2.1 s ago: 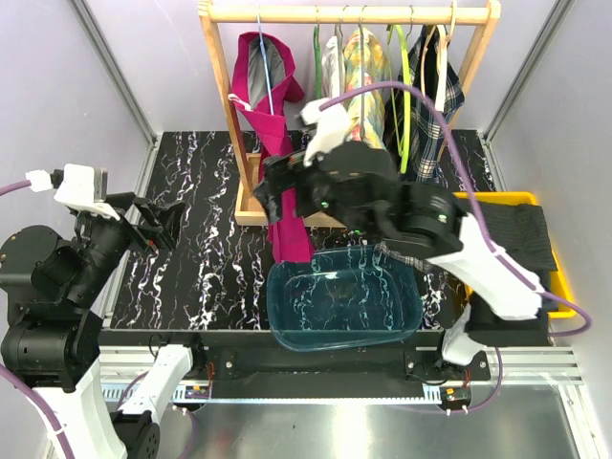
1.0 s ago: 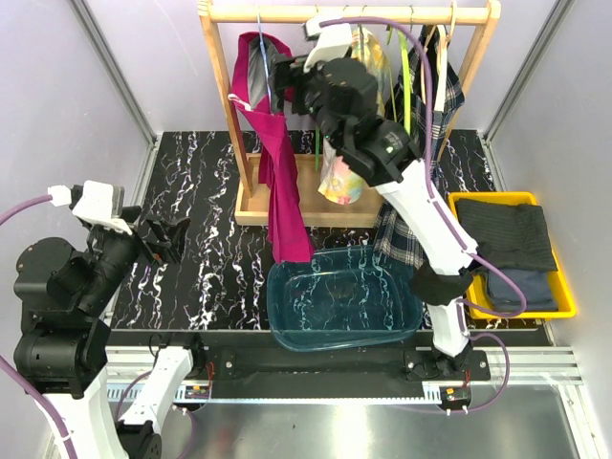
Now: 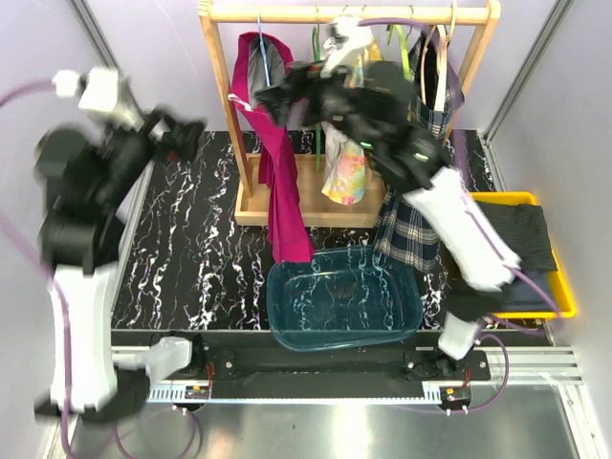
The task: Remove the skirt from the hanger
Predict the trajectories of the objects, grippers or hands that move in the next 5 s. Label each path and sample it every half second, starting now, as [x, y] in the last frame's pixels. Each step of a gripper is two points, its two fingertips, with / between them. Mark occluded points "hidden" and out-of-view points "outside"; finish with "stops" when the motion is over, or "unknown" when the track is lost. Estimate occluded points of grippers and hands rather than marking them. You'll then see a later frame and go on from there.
magenta pleated skirt: [275, 143] [275, 143] [275, 143] [276, 143] [277, 143] [239, 153] [209, 208] [231, 262] [255, 268] [248, 263] [276, 259]
light blue wire hanger: [265, 62] [265, 62] [266, 62] [269, 60] [273, 57] [221, 79] [194, 157] [194, 230] [194, 234] [196, 228] [199, 216]
robot's left gripper: [163, 114]/[206, 119] [240, 84]/[280, 88] [253, 67]/[283, 67] [268, 71]/[268, 71] [269, 60]/[269, 60] [219, 87]/[219, 87] [193, 139]/[193, 139] [209, 220]/[209, 220] [211, 219]/[211, 219] [214, 214]/[214, 214] [202, 206]/[202, 206]
robot's right gripper: [258, 94]/[293, 83] [340, 128]/[367, 112] [341, 155]/[368, 143] [361, 154]/[388, 143] [349, 161]/[378, 151] [345, 164]/[376, 154] [331, 176]/[362, 158] [359, 206]/[384, 171] [341, 247]/[351, 205] [335, 237]/[335, 237] [391, 204]/[391, 204]

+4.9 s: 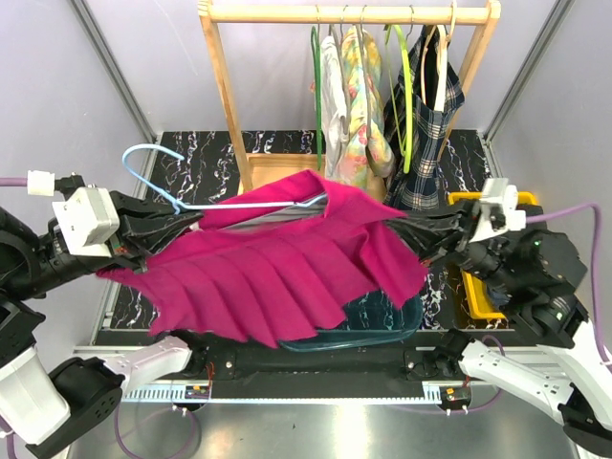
magenta pleated skirt: [272, 260] [311, 251] [359, 234] [407, 226] [397, 234] [375, 245] [354, 270] [346, 281] [338, 292] [331, 303] [332, 302]
light blue wire hanger: [199, 218] [196, 201] [163, 224] [194, 138] [195, 164] [191, 211] [193, 230] [197, 238] [199, 243] stops
robot's left gripper: [202, 207]/[202, 207] [194, 192]/[194, 192] [190, 180]/[190, 180] [255, 108]/[255, 108] [155, 187]/[155, 187] [137, 233]/[137, 233] [167, 241]/[167, 241] [155, 241]/[186, 234] [126, 167]/[168, 167] [211, 79]/[255, 99] [325, 69]/[364, 95]
robot's right gripper: [384, 209]/[384, 209] [419, 197]/[419, 197] [401, 192]/[401, 192] [420, 157]/[420, 157] [420, 159]/[420, 159] [397, 167]/[397, 167] [354, 192]/[354, 192] [358, 216]/[358, 216] [335, 260]/[335, 260] [329, 282]/[353, 268] [354, 260]/[378, 244]

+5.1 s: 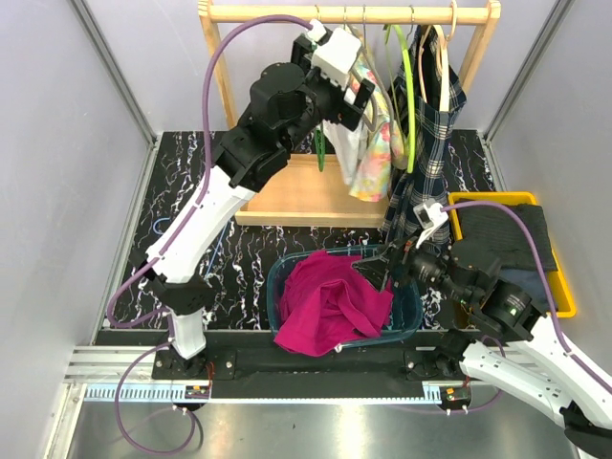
white skirt: [340, 113] [340, 117] [335, 112] [333, 107] [327, 101] [327, 98] [332, 104] [332, 104] [333, 100] [335, 93] [329, 90]
grey hanger with metal hook: [348, 78] [350, 78] [346, 78] [341, 78] [335, 77] [332, 75] [335, 75] [338, 76] [338, 75] [337, 69] [330, 63]
dark green hanger: [318, 91] [323, 91] [320, 87] [319, 90] [314, 88] [310, 87] [312, 91] [315, 91] [312, 91] [309, 89] [306, 85]
robot's left gripper: [324, 64]/[364, 89] [335, 38]/[382, 59] [353, 67]/[394, 87] [299, 54]/[346, 71] [308, 43]/[356, 60] [281, 33]/[326, 45] [297, 35]/[342, 48] [317, 42]/[360, 61] [325, 68]/[347, 79] [330, 72]/[330, 72] [326, 60]/[326, 60]
robot's right gripper: [353, 263]/[377, 247] [349, 268]/[373, 254] [352, 271]/[374, 257] [350, 273]/[372, 261] [350, 273]/[372, 261] [352, 274]/[373, 263] [350, 274]/[371, 263] [350, 275]/[372, 264] [353, 277]/[375, 266] stops

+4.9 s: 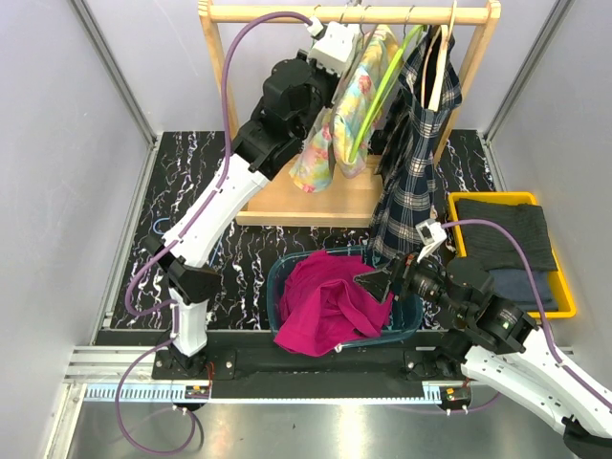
white skirt: [329, 92] [327, 86] [292, 111] [270, 116] [291, 148] [301, 157] [305, 154] [308, 160] [323, 166] [415, 227] [397, 227]
grey hanger with metal hook: [333, 65] [321, 57] [285, 82] [248, 99] [258, 131] [269, 136] [271, 131] [271, 135] [264, 132] [377, 252] [417, 262]
dark green hanger: [308, 86] [300, 82] [284, 77] [309, 61] [295, 84] [299, 82] [292, 79] [301, 81] [297, 81] [302, 84] [305, 84]
robot's left gripper: [327, 64]/[327, 64] [314, 67]/[314, 67] [266, 102]/[266, 102] [206, 122]/[206, 122] [197, 158]/[197, 158] [208, 165]/[208, 165] [203, 157]/[203, 157] [200, 162]/[200, 162] [200, 158]/[200, 158] [129, 101]/[129, 101] [199, 148]/[199, 148]
robot's right gripper: [355, 277]/[377, 267] [355, 277]/[377, 268] [352, 269]/[374, 259] [331, 234]/[347, 224] [330, 216]/[342, 205] [354, 199]/[361, 180] [344, 195]/[352, 178] [334, 180]/[342, 162] [376, 176]/[376, 176] [455, 196]/[455, 196] [424, 177]/[424, 177]

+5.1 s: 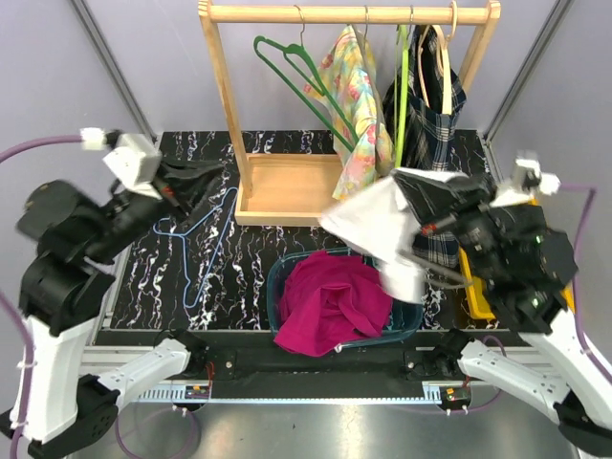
white skirt: [390, 225] [347, 182] [318, 143] [280, 133] [307, 148] [334, 129] [336, 129] [319, 125] [315, 123] [315, 123] [321, 132]
grey hanger with metal hook: [421, 260] [355, 239] [335, 233] [302, 206] [302, 215] [335, 212] [342, 215] [331, 199] [329, 198] [327, 199] [334, 205]
robot's left gripper: [223, 163]/[223, 163] [244, 199]/[245, 200] [280, 215]/[281, 217] [300, 218]/[300, 218] [291, 229]/[291, 229] [282, 214]/[286, 251] [283, 219]/[293, 259] [299, 217]/[313, 260] [304, 200]/[323, 233] [289, 189]/[313, 221] [272, 181]/[299, 210]
robot's right gripper: [397, 169]/[397, 169] [364, 98]/[364, 98] outside [269, 9]/[269, 9] outside outside outside outside outside outside outside

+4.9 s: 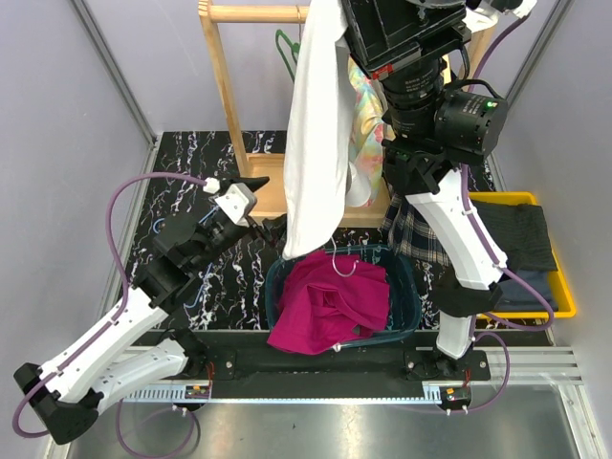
white skirt: [321, 132] [317, 132] [320, 134] [330, 138] [321, 136] [328, 145] [377, 160] [491, 176] [343, 217] [350, 239] [363, 252]
grey hanger with metal hook: [335, 206] [331, 204] [332, 207] [342, 210] [333, 210] [325, 221] [287, 230] [242, 222] [198, 220] [198, 235] [200, 239]
robot's left gripper: [270, 180]/[298, 209] [297, 210]/[309, 247] [293, 213]/[302, 251] [284, 203]/[296, 240] [300, 193]/[312, 221] [311, 225]/[311, 226] [270, 248]/[270, 249] [210, 235]/[210, 236] [169, 240]/[170, 240] [186, 252]/[186, 252] [190, 258]/[191, 259]
robot's right gripper: outside outside outside outside outside outside outside [555, 4]/[555, 4] [348, 179]/[348, 179] [382, 206]/[382, 206] [375, 215]/[375, 215]

